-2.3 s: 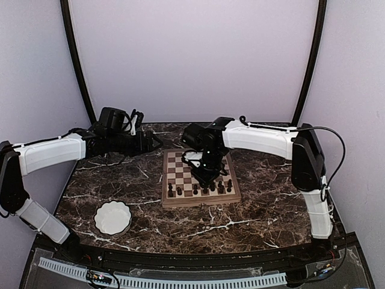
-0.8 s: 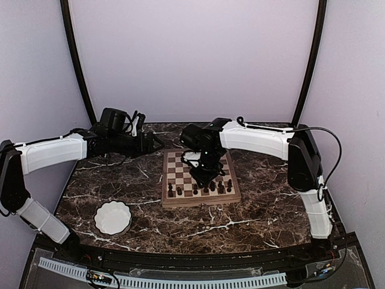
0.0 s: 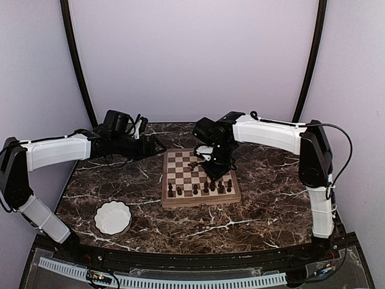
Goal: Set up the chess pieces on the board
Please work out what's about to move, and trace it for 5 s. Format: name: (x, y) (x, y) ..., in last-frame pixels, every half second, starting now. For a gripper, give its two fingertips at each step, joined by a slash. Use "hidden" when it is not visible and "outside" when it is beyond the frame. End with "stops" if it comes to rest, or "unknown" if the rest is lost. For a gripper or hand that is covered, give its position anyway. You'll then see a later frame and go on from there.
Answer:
robot's left gripper: (152, 154)/(166, 149) (153, 154)/(166, 149) (153, 154)/(166, 149) (154, 155)/(167, 150) (155, 155)/(168, 150) (156, 157)/(169, 152) (149, 142)/(165, 138) (134, 135)/(152, 129) (137, 134)/(153, 129) (146, 138)/(159, 134) (164, 150)/(174, 147)
robot's right gripper: (213, 180)/(217, 178) (211, 182)/(215, 179) (211, 184)/(214, 182) (212, 184)/(213, 183) (212, 185)/(213, 184) (213, 187)/(216, 184) (213, 169)/(218, 166) (209, 171)/(214, 168) (209, 177)/(215, 173) (210, 175)/(212, 174) (212, 171)/(213, 170)

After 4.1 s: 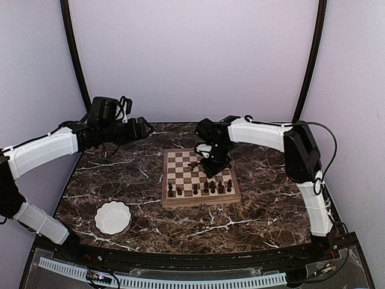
dark pawn: (209, 174) (208, 171) (206, 167) (203, 164) (194, 163) (193, 163) (189, 161) (184, 159) (175, 173) (178, 180) (180, 185)
robot's left gripper: (138, 134)/(153, 129) (151, 144)/(162, 140) (168, 151)/(177, 148) (179, 157)/(187, 152) (188, 163)/(194, 155) (192, 161)/(194, 156) (193, 158)/(194, 157) (182, 152)/(184, 153) (174, 168)/(176, 169) (179, 174)/(181, 176) (181, 179)/(183, 181)
robot's right gripper: (210, 177)/(215, 174) (210, 175)/(212, 174) (211, 168)/(212, 168) (203, 163)/(204, 162) (196, 163)/(197, 162) (194, 165)/(195, 164) (193, 168)/(197, 165) (209, 160)/(215, 154) (215, 167)/(221, 162) (216, 169)/(223, 165) (217, 171)/(224, 167)

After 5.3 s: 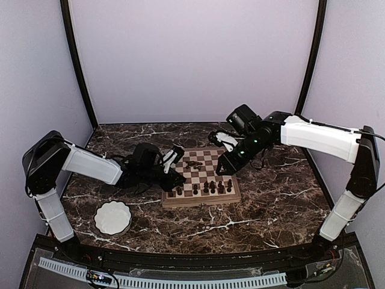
robot's left gripper: (183, 178)/(185, 180) (182, 180)/(185, 183) (184, 174)/(188, 177) (165, 141)/(172, 144) (143, 140)/(152, 142) (142, 142)/(151, 144) (142, 143)/(151, 144) (144, 147)/(153, 149) (148, 146)/(157, 148) (149, 149)/(158, 151) (151, 151)/(160, 153)
robot's right gripper: (218, 173)/(224, 169) (217, 174)/(223, 169) (213, 174)/(220, 169) (194, 173)/(196, 171) (190, 181)/(192, 179) (187, 184)/(189, 183) (184, 187)/(185, 186) (189, 171)/(193, 169) (196, 160)/(201, 158) (196, 169)/(202, 165) (193, 171)/(199, 167)

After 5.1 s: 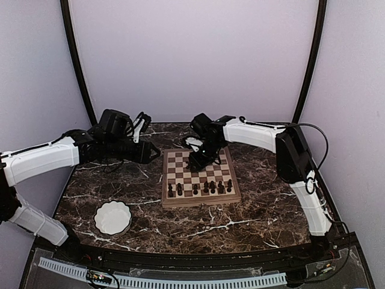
dark pawn: (197, 167) (197, 167) (196, 166) (194, 164) (189, 161) (187, 159) (187, 159) (187, 160) (189, 165) (189, 180) (189, 182)
robot's left gripper: (151, 152)/(160, 154) (152, 151)/(161, 153) (153, 153)/(162, 155) (173, 158)/(178, 154) (182, 158)/(185, 154) (184, 157)/(186, 153) (186, 157)/(187, 155) (185, 158)/(186, 157) (189, 163)/(191, 163) (187, 177)/(189, 178) (188, 178)/(189, 179)
robot's right gripper: (192, 171)/(198, 168) (193, 170)/(197, 168) (198, 174)/(200, 172) (193, 162)/(195, 160) (191, 160)/(193, 158) (188, 158)/(190, 156) (188, 159)/(189, 157) (191, 160)/(196, 155) (220, 161)/(226, 158) (223, 166)/(229, 163) (223, 166)/(229, 163)

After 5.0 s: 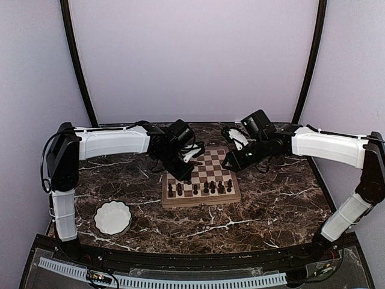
robot's left gripper: (188, 178)/(189, 179) (187, 183)/(189, 185) (186, 182)/(188, 185) (185, 182)/(188, 185) (187, 183)/(190, 186) (187, 182)/(191, 185) (181, 155)/(189, 160) (153, 147)/(162, 150) (159, 145)/(168, 147) (168, 158)/(175, 155) (174, 156)/(179, 152)
robot's right gripper: (223, 166)/(229, 163) (222, 166)/(229, 163) (221, 168)/(228, 164) (219, 169)/(226, 165) (217, 169)/(224, 166) (217, 169)/(223, 166) (204, 163)/(210, 159) (197, 166)/(203, 161) (197, 168)/(198, 167) (197, 166)/(199, 165) (194, 157)/(196, 156)

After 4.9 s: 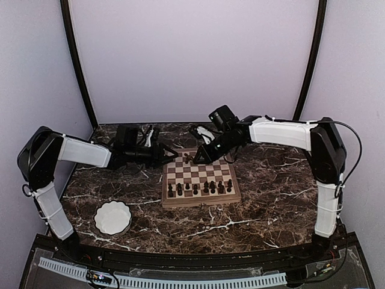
tall dark chess piece: (191, 158) (191, 150) (190, 143) (191, 142) (191, 142) (191, 141) stops
robot's left gripper: (172, 159)/(177, 155) (178, 151)/(181, 146) (183, 149)/(184, 144) (184, 146)/(185, 141) (185, 145)/(185, 138) (185, 144)/(186, 135) (188, 143)/(188, 136) (188, 140)/(187, 136) (188, 140)/(188, 137) (188, 146)/(189, 142) (188, 145)/(189, 138)
robot's right gripper: (195, 162)/(197, 161) (193, 146)/(195, 145) (192, 144)/(193, 144) (193, 142)/(195, 142) (194, 143)/(195, 143) (193, 142)/(195, 142) (193, 141)/(194, 142) (195, 140)/(197, 140) (197, 143)/(198, 144) stops

